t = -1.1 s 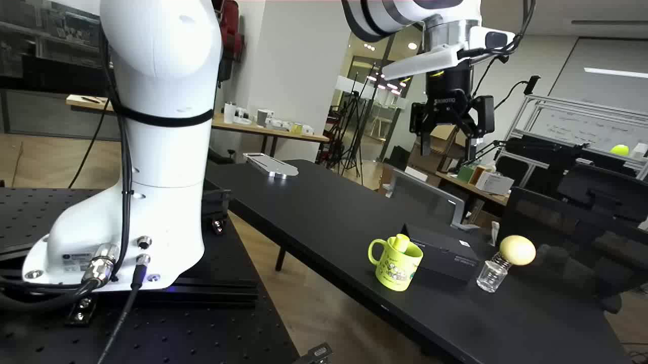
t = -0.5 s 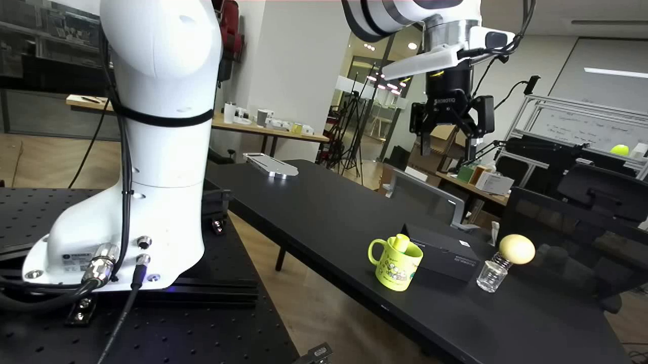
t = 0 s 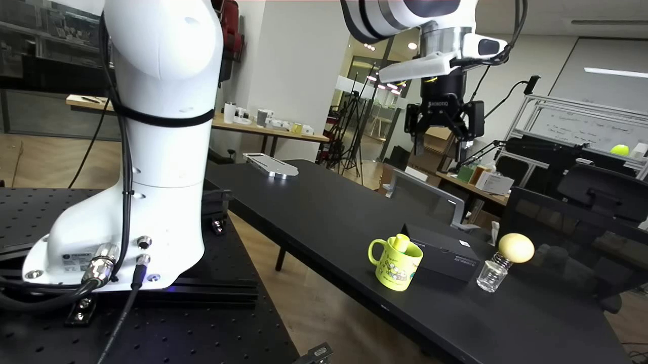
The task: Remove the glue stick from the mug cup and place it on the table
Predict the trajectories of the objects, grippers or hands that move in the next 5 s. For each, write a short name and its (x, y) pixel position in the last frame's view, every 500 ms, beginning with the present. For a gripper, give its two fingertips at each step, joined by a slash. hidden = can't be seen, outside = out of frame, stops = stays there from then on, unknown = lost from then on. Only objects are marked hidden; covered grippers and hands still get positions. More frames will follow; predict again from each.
yellow and green glue stick: (395, 258) (395, 258) (395, 258) (395, 258) (395, 258) (395, 258) (395, 254) (408, 233) (419, 218) (420, 216) (434, 208)
gripper: (461, 159)/(422, 154) (441, 173)/(409, 163) (435, 201)/(405, 188) (425, 225)/(396, 210) (417, 243)/(390, 226) (415, 247)/(400, 236) (409, 245)/(400, 238) (427, 220)/(418, 213) (435, 203)/(425, 197) (434, 204)/(424, 197) (446, 193)/(436, 187)

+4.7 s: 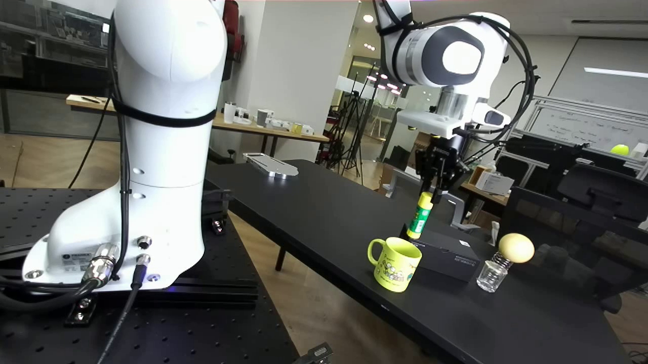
yellow and green glue stick: (420, 215) (446, 202) (454, 203) (454, 211) (450, 218) (445, 225) (442, 229) stops
gripper: (435, 202)/(425, 196) (460, 185)/(449, 181) (475, 186)/(465, 182) (468, 197)/(459, 193) (459, 210)/(451, 206) (455, 216)/(447, 212) (453, 220)/(444, 216) (451, 224)/(443, 219) (453, 224)/(445, 219) (456, 226)/(444, 219) (471, 215)/(448, 204)

